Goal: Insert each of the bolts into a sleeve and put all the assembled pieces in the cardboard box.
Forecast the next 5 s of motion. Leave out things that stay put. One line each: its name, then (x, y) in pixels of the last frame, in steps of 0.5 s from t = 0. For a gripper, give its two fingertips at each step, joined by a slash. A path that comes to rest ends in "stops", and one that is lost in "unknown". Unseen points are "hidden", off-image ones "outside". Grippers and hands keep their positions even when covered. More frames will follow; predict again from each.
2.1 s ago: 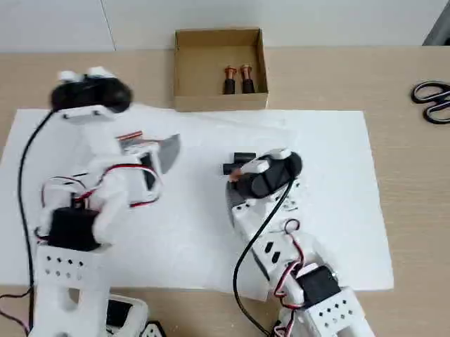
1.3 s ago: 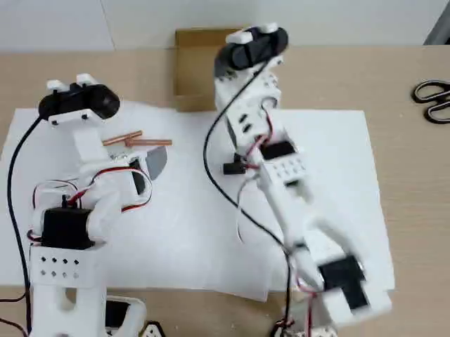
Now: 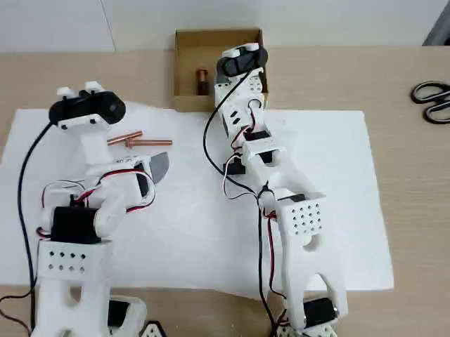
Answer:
copper bolt: (202, 79) (185, 79) stops
black sleeve: (203, 88) (186, 90) stops
left gripper: (116, 156)/(167, 152) (128, 159)/(179, 155) (128, 158)/(178, 154) (113, 155)/(164, 148) (51, 158)/(99, 141) (24, 184)/(68, 161) (25, 187)/(68, 165) stops
right gripper: (218, 72)/(245, 66) (234, 62)/(267, 58) (240, 90)/(271, 85) (238, 135)/(265, 128) (231, 167)/(241, 144) (228, 178)/(237, 155) (229, 179)/(236, 159) (231, 177)/(237, 160) stops

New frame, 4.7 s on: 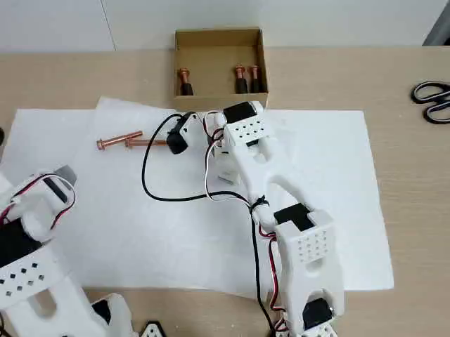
left gripper: (25, 187)/(68, 165) (25, 187)/(68, 165) (27, 191)/(70, 169) (34, 199)/(80, 184) (39, 204)/(86, 193) (41, 204)/(90, 195) (47, 199)/(96, 192) (69, 164)/(115, 163) (110, 148)/(153, 133) (130, 152)/(159, 129) (137, 157)/(156, 131)
right gripper: (233, 175)/(236, 161) (233, 174)/(236, 163) (232, 166)/(239, 156) (234, 164)/(244, 158) (234, 167)/(245, 163) (233, 168)/(245, 164) (235, 165)/(246, 161) (239, 157)/(250, 153) (240, 159)/(251, 156) stops

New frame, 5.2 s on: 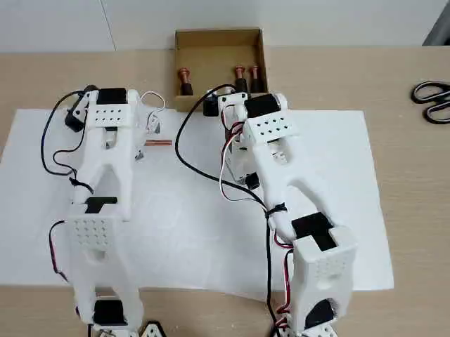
copper bolt: (148, 143) (148, 143) (148, 143) (148, 143) (149, 147) (146, 161) (149, 165) (151, 168) (154, 172) (153, 164) (148, 150)
left gripper: (138, 158)/(155, 132) (140, 159)/(149, 142) (140, 154)/(151, 139) (139, 157)/(150, 138) (131, 160)/(142, 141) (132, 161)/(139, 151) (138, 161)/(146, 155) (144, 162)/(153, 160) (150, 163)/(160, 164) (148, 154)/(159, 155) (144, 136)/(154, 137)

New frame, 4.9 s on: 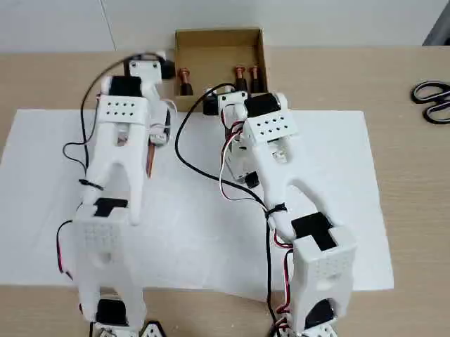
black sleeve: hidden hidden (264, 154) (247, 173) (234, 195) (228, 199) (225, 201) (226, 201) (224, 203) (225, 203) hidden
copper bolt: (150, 153) (139, 139) (112, 124) (143, 142) (176, 145) (207, 166) (212, 168) (212, 172) (213, 173) (214, 178) (217, 190)
left gripper: (146, 140)/(157, 141) (134, 122)/(145, 123) (101, 120)/(119, 114) (126, 130)/(142, 123) (159, 131)/(176, 125) (195, 151)/(212, 147) (200, 153)/(217, 150) (201, 157)/(218, 154) (201, 157)/(218, 155) (202, 161)/(219, 159) (206, 177)/(223, 177)
right gripper: (240, 159)/(251, 156) (238, 143)/(251, 139) (255, 162)/(273, 154) (241, 184)/(257, 175) (226, 199)/(241, 192) (219, 204)/(235, 197) (217, 206)/(232, 199) (217, 205)/(233, 198) (214, 208)/(231, 200) stops

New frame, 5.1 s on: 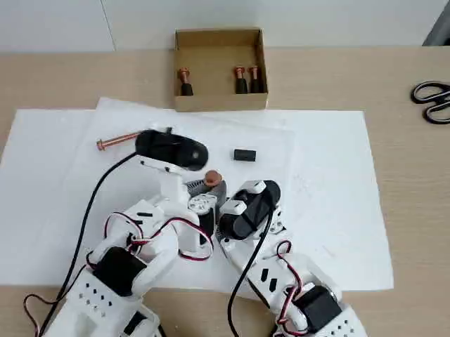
black sleeve: hidden hidden (223, 207) (223, 208) (263, 174) (259, 91) hidden hidden hidden (223, 88) (223, 88)
copper bolt: (217, 192) (218, 197) (221, 201) (222, 201) (262, 166) (259, 81) hidden hidden hidden (220, 79) (220, 79)
left gripper: (207, 180)/(224, 181) (207, 187)/(225, 190) (204, 196)/(228, 206) (174, 190)/(198, 196) (120, 192)/(146, 194) (98, 194)/(126, 194) stops
right gripper: (216, 209)/(231, 201) (214, 210)/(230, 201) (216, 209)/(231, 201) (214, 207)/(231, 200) (252, 171)/(270, 166) (250, 88)/(267, 84) (221, 46)/(236, 43) (216, 63)/(229, 60) (223, 61)/(244, 56) (251, 49)/(274, 45) (264, 66)/(287, 63)

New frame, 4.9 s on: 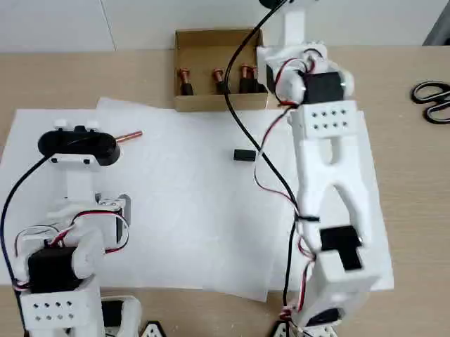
right gripper: (262, 60)/(285, 57) (271, 91)/(295, 89) (279, 123)/(304, 121) (283, 149)/(307, 146) (266, 152)/(285, 144) (250, 156)/(264, 143) (237, 159)/(247, 143) (241, 160)/(247, 148) (244, 152)/(251, 143) (256, 138)/(267, 133) (252, 142)/(264, 139)

